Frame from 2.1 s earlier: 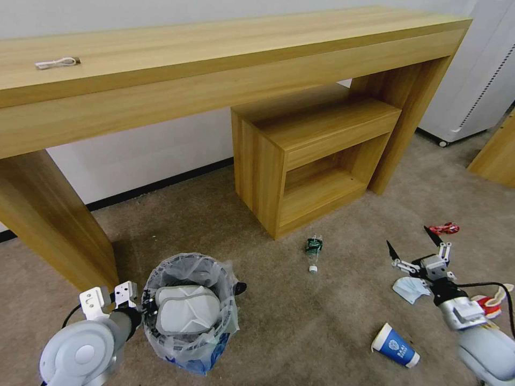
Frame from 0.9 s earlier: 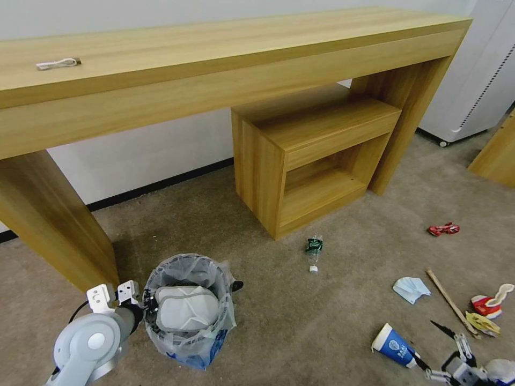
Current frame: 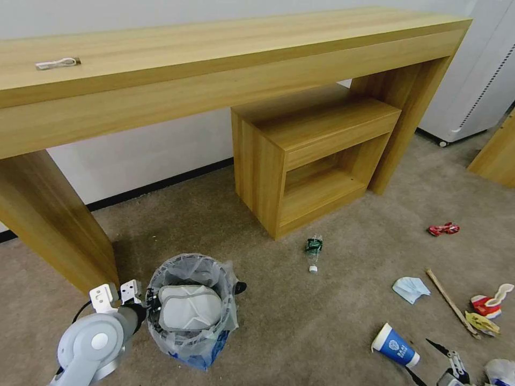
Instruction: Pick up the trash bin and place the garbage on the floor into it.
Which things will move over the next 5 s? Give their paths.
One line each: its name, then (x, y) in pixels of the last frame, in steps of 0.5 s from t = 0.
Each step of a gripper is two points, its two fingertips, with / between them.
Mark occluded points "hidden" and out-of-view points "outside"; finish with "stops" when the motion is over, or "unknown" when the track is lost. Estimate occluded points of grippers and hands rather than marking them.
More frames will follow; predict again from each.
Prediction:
robot's right gripper: (428, 342)/(407, 370) (417, 340)/(396, 366) (415, 343)/(393, 368) (414, 344)/(393, 368) (405, 344)/(390, 360) (398, 348)/(394, 353) (398, 346)/(395, 349) (410, 338)/(396, 355) (408, 341)/(388, 366) stops

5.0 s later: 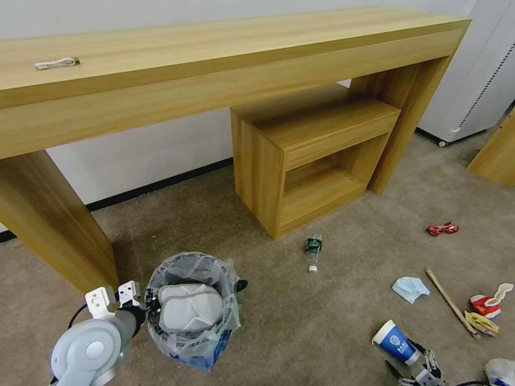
trash bin with plastic liner: (192, 308) (191, 308) (192, 308) (194, 310) (196, 311) (198, 312) (200, 312) (203, 314) (206, 313) (207, 312) (211, 312)
blue paper cup: (395, 343) (394, 342) (392, 340) (386, 328) (367, 280) (347, 232) (319, 203) (293, 220) (267, 235) (242, 239) (225, 239)
robot's left gripper: (160, 300)/(161, 300) (160, 300)/(160, 300) (160, 299)/(160, 299) (162, 302)/(162, 302) (165, 304)/(166, 304) (167, 302)/(167, 301) (169, 299)/(169, 299) (172, 300)/(172, 300) (176, 299)/(176, 299) (176, 300)/(177, 300) (181, 299)/(181, 299)
robot's right gripper: (410, 341)/(388, 363) (406, 341)/(388, 358) (398, 345)/(392, 351) (393, 341)/(391, 342) (371, 307)/(369, 309) (353, 241)/(350, 243) (327, 208)/(325, 211) (302, 225)/(300, 228) (274, 244)/(273, 248) (255, 245)/(253, 249) (235, 242)/(233, 246)

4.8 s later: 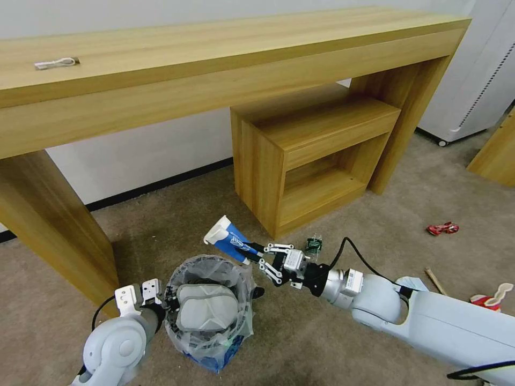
trash bin with plastic liner: (209, 311) (215, 312) (214, 304) (214, 295) (215, 294) (215, 294) (216, 296) (213, 302) (209, 305) (206, 305) (203, 304)
blue paper cup: (229, 240) (220, 237) (200, 245) (193, 250) (196, 262) (207, 279) (225, 290) (230, 296) (226, 299) (224, 298) (221, 298)
robot's left gripper: (179, 299)/(179, 299) (185, 298)/(185, 298) (183, 290)/(184, 290) (182, 281)/(182, 281) (184, 281)/(184, 281) (184, 280)/(184, 280) (184, 283)/(184, 283) (183, 291)/(183, 291) (175, 293)/(175, 293) (173, 292)/(173, 292) (170, 291)/(170, 291)
robot's right gripper: (240, 246)/(238, 250) (231, 244)/(229, 247) (214, 250)/(213, 255) (206, 255)/(204, 259) (207, 266)/(206, 271) (214, 268)/(210, 281) (224, 259)/(211, 296) (237, 242)/(220, 285) (283, 183)/(255, 210) (354, 165)/(318, 178) (415, 170)/(372, 177)

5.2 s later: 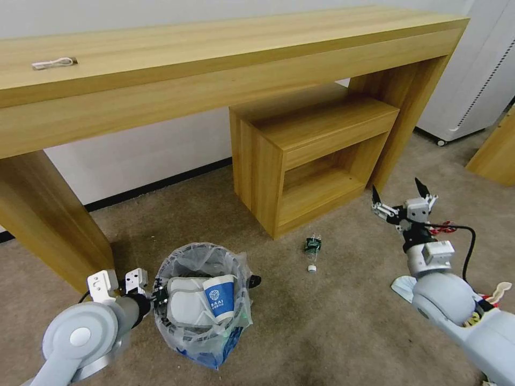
trash bin with plastic liner: (202, 304) (203, 305) (204, 305) (205, 306) (205, 306) (205, 307) (207, 306) (209, 305) stops
clear plastic bottle with green label: (314, 253) (314, 256) (314, 259) (315, 263) (317, 269) (318, 272) stops
robot's right gripper: (416, 179)/(373, 186) (422, 194)/(379, 201) (419, 193)/(376, 201) (417, 192)/(375, 200) (417, 193)/(375, 201) (411, 194)/(370, 203) (370, 228)/(338, 241) (355, 253)/(326, 265) (346, 277)/(317, 288) (332, 289)/(303, 300) (314, 289)/(287, 300)

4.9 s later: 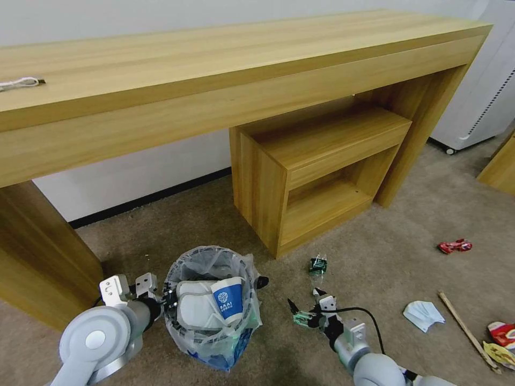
robot's right gripper: (317, 290)/(289, 301) (312, 286)/(285, 295) (336, 283)/(308, 290) (337, 289)/(310, 295) (338, 292)/(312, 296) (336, 289)/(312, 293) (333, 288)/(310, 292) (332, 293)/(311, 296) (330, 292)/(309, 295) (325, 293)/(305, 296) (325, 293)/(307, 296)

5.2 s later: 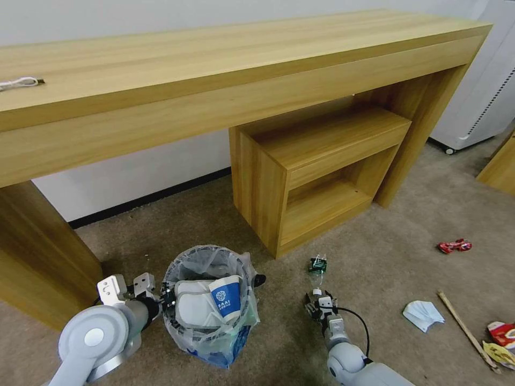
robot's right gripper: (326, 292)/(307, 295) (326, 289)/(306, 293) (323, 291)/(312, 293) (317, 291)/(309, 292) (318, 292)/(314, 293) (321, 286)/(315, 288) (337, 276)/(319, 286) (346, 268)/(324, 284) (341, 263)/(323, 281) (338, 262)/(325, 281) (340, 267)/(332, 290)

